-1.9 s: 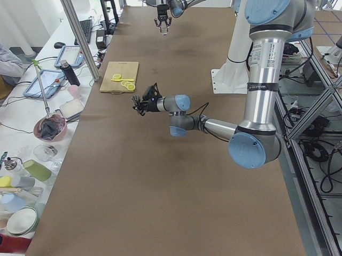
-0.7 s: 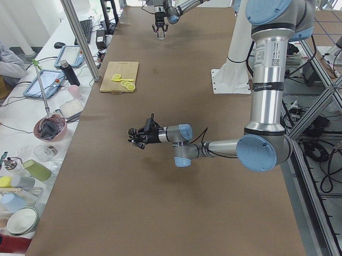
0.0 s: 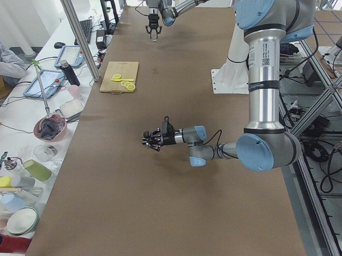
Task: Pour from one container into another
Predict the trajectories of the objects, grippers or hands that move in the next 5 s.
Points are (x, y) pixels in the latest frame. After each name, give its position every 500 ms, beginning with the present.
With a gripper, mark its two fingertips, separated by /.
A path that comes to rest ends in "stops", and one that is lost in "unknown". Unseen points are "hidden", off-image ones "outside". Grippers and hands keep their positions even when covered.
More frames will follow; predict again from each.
steel jigger: (148, 140) (153, 140) (159, 141) (164, 141) stops
robot's left gripper: (142, 143)/(142, 140) (152, 145)/(153, 142) (157, 147)/(157, 144) (159, 145)/(159, 142) (160, 145)/(160, 142) (160, 146)/(160, 142) (162, 149)/(162, 137) (166, 144)/(166, 131) (170, 142)/(170, 128) (169, 138)/(170, 125) (162, 132)/(164, 119)

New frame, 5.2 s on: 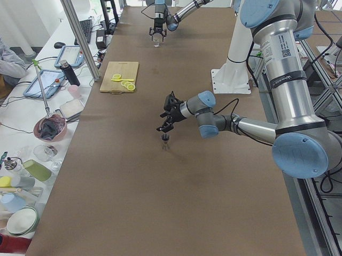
robot's left gripper: (157, 130)/(160, 117) (145, 132)/(150, 119) (145, 146)/(145, 130) (144, 165)/(148, 149) (149, 183)/(154, 164) (156, 190)/(160, 171) (159, 195)/(162, 174) (159, 192)/(161, 172) (159, 191)/(161, 170) (161, 194)/(163, 173) (158, 182)/(163, 163)
robot's right gripper: (163, 44)/(154, 43) (163, 44)/(153, 43) (162, 44)/(153, 43) (162, 43)/(152, 42) (157, 40)/(147, 39) (143, 27)/(135, 25) (135, 19)/(129, 15) (138, 13)/(134, 8) (144, 9)/(143, 4) (153, 9)/(154, 5) (161, 8)/(163, 4)

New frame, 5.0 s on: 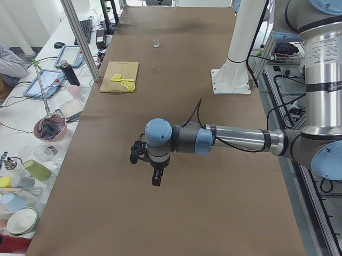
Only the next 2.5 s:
robot's right gripper: (161, 8)/(163, 4) (164, 9)/(167, 5) (168, 10)/(171, 7) stops

